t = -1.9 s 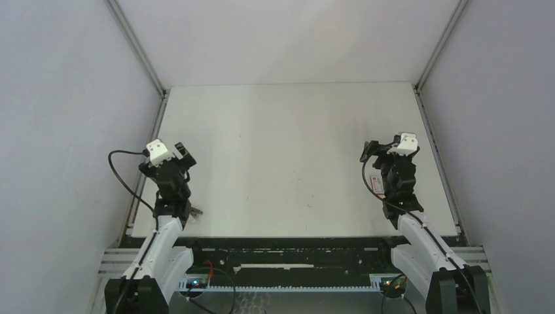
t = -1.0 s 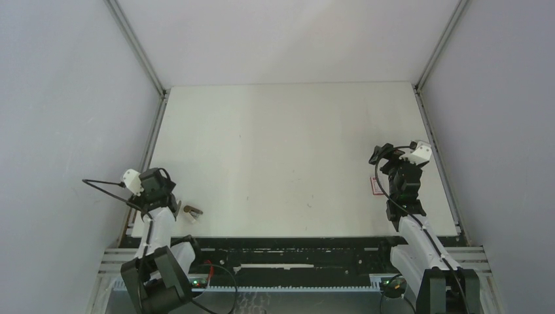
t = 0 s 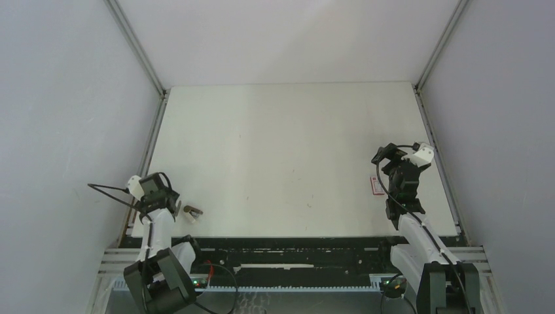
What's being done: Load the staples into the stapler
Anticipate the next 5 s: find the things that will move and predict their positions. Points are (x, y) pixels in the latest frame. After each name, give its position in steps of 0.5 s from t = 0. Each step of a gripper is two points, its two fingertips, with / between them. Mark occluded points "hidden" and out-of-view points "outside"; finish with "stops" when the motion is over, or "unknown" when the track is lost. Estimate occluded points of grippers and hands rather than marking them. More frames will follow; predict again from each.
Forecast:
pink and white stapler: (177, 209) (178, 209) (182, 206) (195, 194) (236, 170) (262, 180) (268, 190) hidden hidden hidden (276, 195)
robot's left gripper: (159, 212)/(168, 198) (163, 212)/(170, 201) (169, 206)/(170, 204) (181, 187)/(183, 185) (230, 155)/(233, 154) (261, 169)/(264, 170) (267, 178)/(273, 180) (259, 186)/(275, 193) (257, 187)/(273, 195) (259, 190)/(274, 200) (266, 196)/(276, 201)
robot's right gripper: (381, 148)/(404, 159) (382, 150)/(404, 162) (384, 150)/(406, 163) (384, 152)/(405, 165) (383, 152)/(404, 165) (365, 149)/(385, 159) (353, 155)/(372, 162) (351, 158)/(370, 164) stops

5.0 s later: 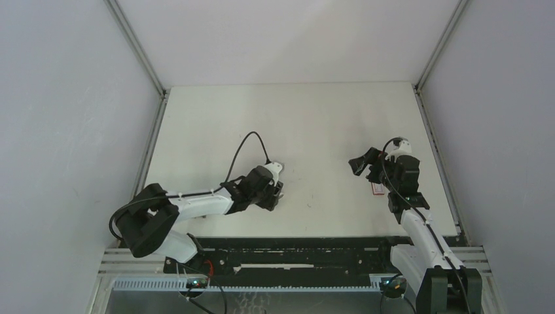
pink and white stapler: (276, 195) (284, 195) (291, 196) (294, 194) (297, 193) (298, 192) (300, 192) (304, 193) (304, 195) stops
robot's left gripper: (267, 196)/(277, 202) (271, 197)/(277, 200) (287, 189)/(293, 196) (289, 187)/(294, 193) (293, 189)/(299, 196) (295, 191)/(301, 198) (280, 182)/(298, 200) (283, 176)/(303, 187) (287, 188)/(306, 198) (291, 190)/(302, 195) (294, 190)/(297, 192)
robot's right gripper: (350, 161)/(369, 166) (347, 163)/(364, 168) (312, 185)/(324, 192) (303, 194)/(312, 195) (299, 196)/(305, 192) (298, 195)/(302, 192) (303, 194)/(306, 191) (301, 200)/(304, 194) stops

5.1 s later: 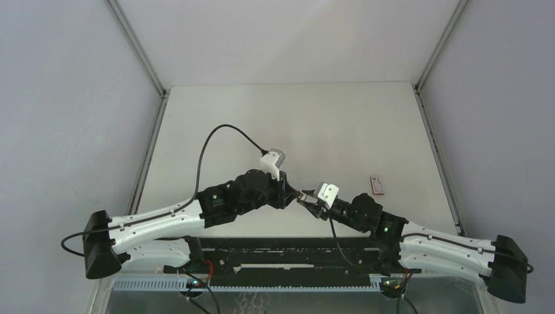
pink and white stapler: (305, 198) (305, 198) (300, 197) (300, 204) (297, 193) (275, 178) (269, 173) (271, 179) (275, 182) stops
robot's left gripper: (294, 190)/(297, 191) (293, 191)/(296, 192) (286, 187)/(288, 188) (268, 182)/(268, 182) (257, 181)/(272, 180) (237, 175)/(254, 171) (234, 176)/(251, 173) (232, 176)/(249, 174) (230, 180)/(248, 177) (208, 196)/(225, 186) (187, 215)/(203, 202)
robot's right gripper: (298, 199)/(301, 193) (298, 200)/(301, 193) (300, 200)/(303, 194) (304, 208)/(308, 202) (303, 199)/(308, 194) (278, 179)/(282, 174) (271, 175)/(275, 171) (271, 180)/(275, 176) (273, 181)/(283, 172) (300, 162)/(312, 156) (329, 165)/(341, 163)

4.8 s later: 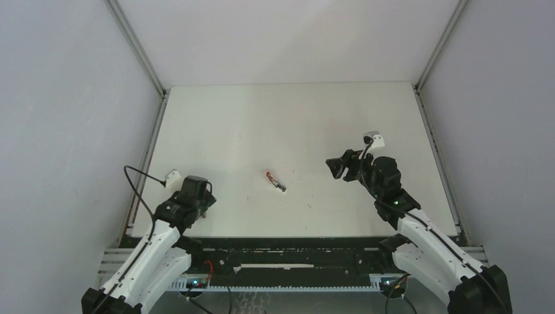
brown and white stapler: (199, 209) (199, 209) hidden (206, 204) (206, 204) (206, 204) (206, 204) (207, 204) (211, 201) (216, 199) (219, 199)
robot's left gripper: (191, 212)/(207, 198) (188, 216)/(203, 203) (201, 213)/(215, 205) (194, 210)/(207, 201) (207, 202)/(219, 195) (206, 201)/(219, 194) (196, 209)/(209, 201) (200, 203)/(214, 195) (206, 202)/(219, 195) (220, 196)/(231, 191) (215, 197)/(229, 190)
robot's right gripper: (327, 161)/(339, 159) (329, 167)/(341, 166) (328, 169)/(340, 169) (328, 170)/(339, 170) (328, 169)/(339, 170) (328, 170)/(338, 170) stops

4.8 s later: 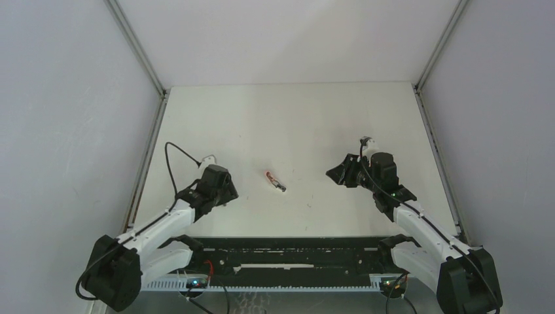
brown and white stapler: (220, 199) (216, 201) (216, 201) (216, 201) hidden (232, 205) (253, 210) (263, 212) stops
robot's left gripper: (222, 196)/(235, 191) (208, 198)/(223, 190) (205, 204)/(221, 196) (210, 206)/(220, 201) (212, 207)/(224, 202) (222, 207)/(228, 205) (250, 217)/(255, 215) (252, 208)/(271, 204) (224, 190)/(243, 182) (220, 186)/(239, 178) (220, 186)/(240, 179)
robot's right gripper: (328, 172)/(334, 172) (328, 172)/(334, 172) (328, 172)/(334, 172) (327, 172)/(333, 172) (326, 172)/(332, 172) (319, 175)/(325, 174) (305, 187)/(310, 184) (294, 200)/(301, 195) (270, 217)/(277, 212) (267, 221)/(272, 216) (269, 219)/(272, 216)

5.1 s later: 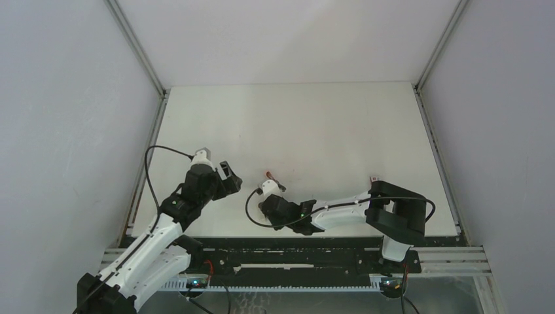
brown and white stapler: (265, 213) (276, 203) (301, 215) (301, 224) (299, 228) (291, 219) (282, 206) (284, 215) stops
robot's left gripper: (220, 186)/(240, 180) (238, 173)/(256, 176) (282, 191)/(291, 213) (294, 215)/(298, 232) (300, 227)/(300, 233) (296, 219)/(298, 224) (281, 197)/(284, 202) (286, 206)/(287, 211) (289, 214)/(289, 219) stops
robot's right gripper: (270, 217)/(271, 217) (286, 199)/(287, 198) (306, 220)/(306, 220) (303, 230)/(303, 230) (305, 230)/(305, 230) (307, 220)/(308, 220) (310, 205)/(316, 201) (298, 215)/(302, 197) (288, 231)/(286, 211) (281, 232)/(281, 221) (282, 224)/(282, 220)

